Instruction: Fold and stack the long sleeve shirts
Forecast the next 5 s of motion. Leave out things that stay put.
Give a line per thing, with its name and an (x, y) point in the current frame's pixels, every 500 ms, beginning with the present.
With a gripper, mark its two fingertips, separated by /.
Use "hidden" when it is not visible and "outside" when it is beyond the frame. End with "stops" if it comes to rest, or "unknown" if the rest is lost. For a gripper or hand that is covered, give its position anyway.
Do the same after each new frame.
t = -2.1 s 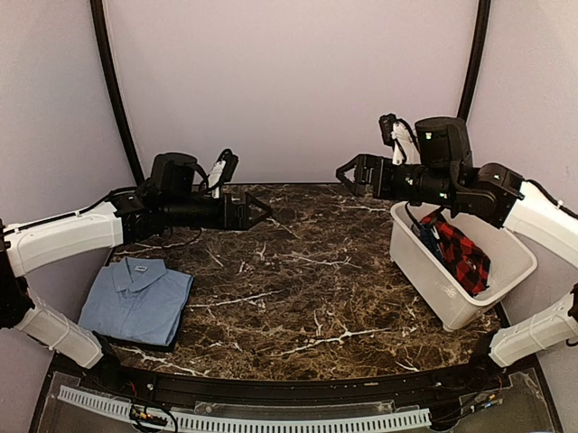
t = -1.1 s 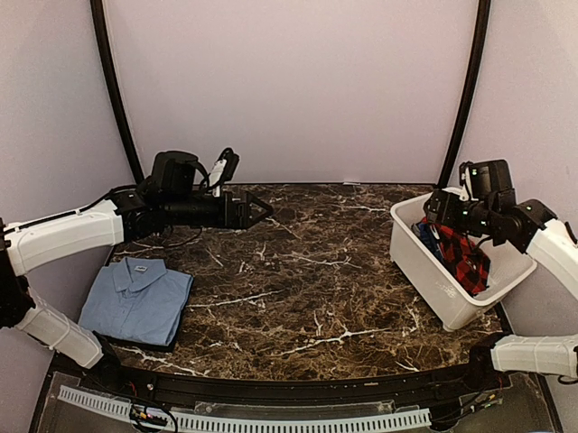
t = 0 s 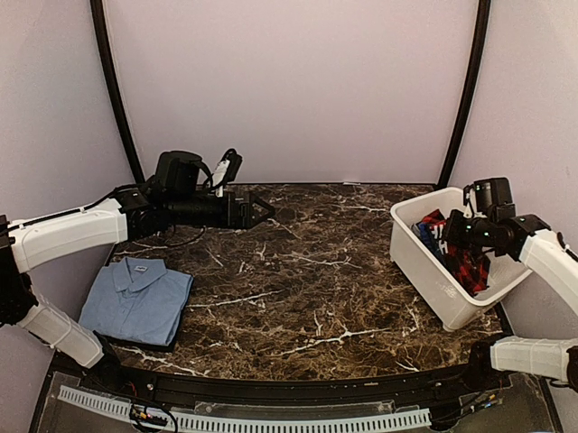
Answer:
red and black plaid shirt: (457, 253) (459, 217) (404, 164) (309, 190) (340, 248) (326, 261) (303, 282) (296, 288) (296, 288) (295, 287) (292, 285)
robot's left gripper: (249, 213)/(274, 212) (249, 213)/(274, 211) (248, 213)/(274, 211) (239, 210)/(266, 208) (242, 221)/(268, 219) (249, 245)/(275, 240) (251, 255)/(275, 249) (247, 263)/(270, 257) (251, 269)/(272, 264) (254, 272)/(275, 266) (259, 267)/(280, 262)
robot's right gripper: (444, 230)/(445, 230) (450, 179)/(450, 179) (391, 118)/(392, 118) (322, 128)/(323, 128) (324, 215)/(325, 215) (298, 230)/(299, 230) (299, 241)/(317, 243) (301, 270)/(323, 266) (326, 305)/(348, 299) (332, 299)/(342, 298) (313, 257)/(314, 257)

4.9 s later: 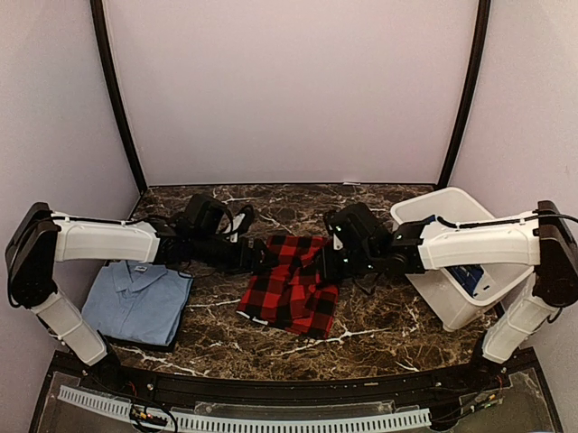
red and black plaid shirt: (292, 286) (292, 281) (292, 277) (292, 276) (291, 276) (284, 273) (278, 276) (274, 275) (276, 268) stops
robot's left gripper: (257, 268)/(278, 263) (265, 251)/(287, 248) (259, 244)/(282, 241) (250, 237)/(271, 234) (254, 233)/(254, 233) (240, 226)/(241, 226) (243, 229)/(244, 228) (255, 213)/(256, 212) (261, 197)/(262, 196) (262, 205)/(263, 204) (262, 206)/(263, 205)
robot's right gripper: (319, 265)/(319, 265) (270, 229)/(270, 229) (262, 223)/(263, 223) (265, 218)/(265, 218) (265, 221)/(280, 223) (302, 265)/(328, 257) (303, 298)/(307, 296) (278, 344)/(301, 338) (284, 271)/(313, 269) (305, 253)/(331, 251) (302, 260)/(321, 258)

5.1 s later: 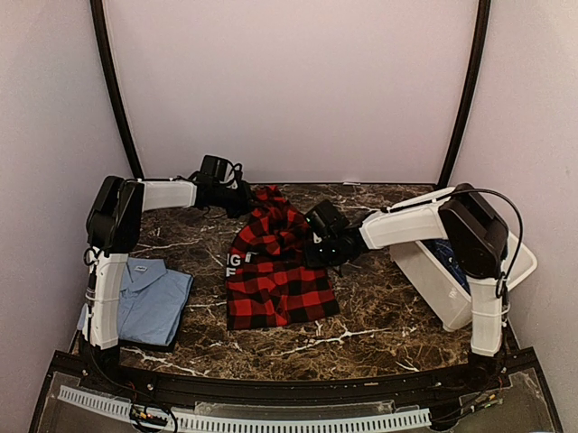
red and black plaid shirt: (278, 267) (278, 267) (278, 267) (279, 266) (282, 267) (280, 278) (278, 289) stops
robot's left gripper: (262, 206)/(263, 205) (263, 207)/(264, 206) (263, 207)/(264, 207) (264, 203)/(265, 202) (267, 195)/(267, 194) (268, 196)/(271, 193) (248, 191)/(266, 176) (224, 179)/(241, 168) (239, 198)/(253, 193) (250, 204)/(261, 203) (241, 195)/(241, 195)
robot's right gripper: (303, 261)/(320, 259) (302, 262)/(317, 259) (309, 263)/(309, 263) (294, 275)/(294, 275) (322, 352)/(322, 352) (324, 364)/(330, 360) (315, 317)/(334, 311) (318, 269)/(337, 267) (306, 262)/(323, 260) (296, 269)/(312, 268) (294, 284)/(310, 282)

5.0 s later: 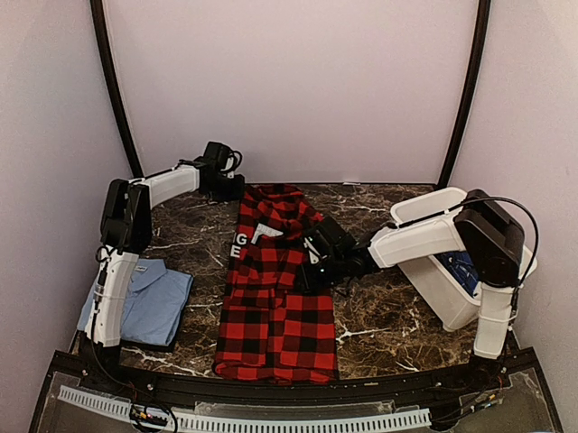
robot's left gripper: (241, 195)/(241, 195) (225, 200)/(235, 195) (221, 208)/(234, 201) (225, 275)/(239, 270) (229, 273)/(241, 269) (234, 276)/(245, 274) (235, 277)/(245, 275) (240, 272)/(240, 272) (228, 248)/(228, 248) (225, 248)/(225, 248) (223, 247)/(223, 247)
robot's right gripper: (294, 284)/(310, 282) (296, 284)/(312, 281) (301, 269)/(317, 265) (305, 265)/(322, 261) (310, 270)/(327, 265) (311, 270)/(328, 265) (310, 269)/(327, 265) (306, 272)/(323, 267) (284, 283)/(306, 269) stops

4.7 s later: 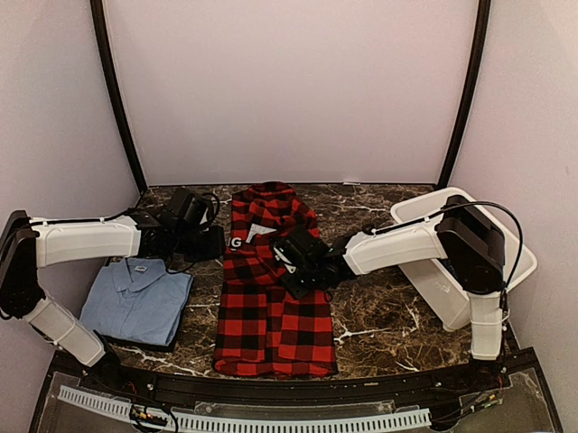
red and black plaid shirt: (275, 285) (275, 285) (275, 285) (275, 285) (274, 284) (272, 275) (277, 268) (281, 267) (282, 270) stops
robot's left gripper: (224, 248)/(224, 248) (223, 247)/(223, 247) (222, 245)/(222, 245) (221, 244)/(222, 244) (218, 241)/(218, 241) (174, 175)/(174, 175) (127, 127)/(127, 127) (135, 145)/(136, 145) (145, 163)/(157, 156) (186, 205)/(202, 199) (218, 240)/(227, 234)
robot's right gripper: (286, 285)/(300, 273) (287, 285)/(303, 272) (293, 276)/(310, 265) (289, 284)/(305, 271) (299, 271)/(299, 271) (340, 194)/(341, 194) (401, 141)/(402, 141) (398, 157)/(400, 157) (375, 152)/(396, 152) (330, 213)/(352, 209) (322, 280)/(342, 275)

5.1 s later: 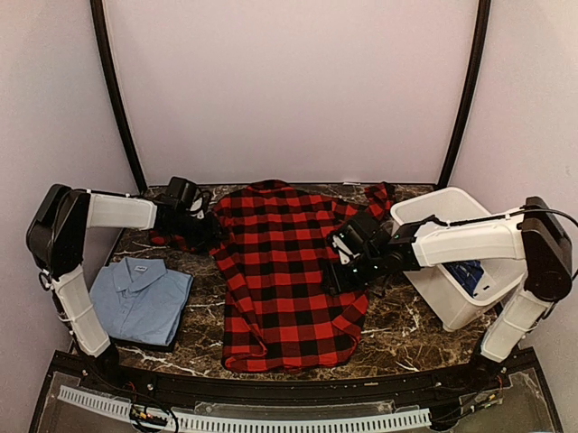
robot's left gripper: (220, 242)/(228, 237) (207, 251)/(214, 248) (193, 245)/(198, 243) (190, 244)/(196, 242) (196, 237)/(202, 235) (227, 281)/(232, 280) (227, 292)/(231, 291) (225, 292)/(231, 291) (206, 270)/(214, 267) (182, 245)/(189, 241) (176, 237)/(184, 233)
robot's right gripper: (322, 287)/(342, 282) (333, 304)/(353, 300) (344, 306)/(365, 302) (358, 309)/(379, 304) (330, 320)/(349, 314) (331, 332)/(349, 327) (362, 340)/(382, 338) (372, 328)/(392, 327) (329, 314)/(349, 311) (258, 309)/(277, 302) (196, 338)/(210, 330)

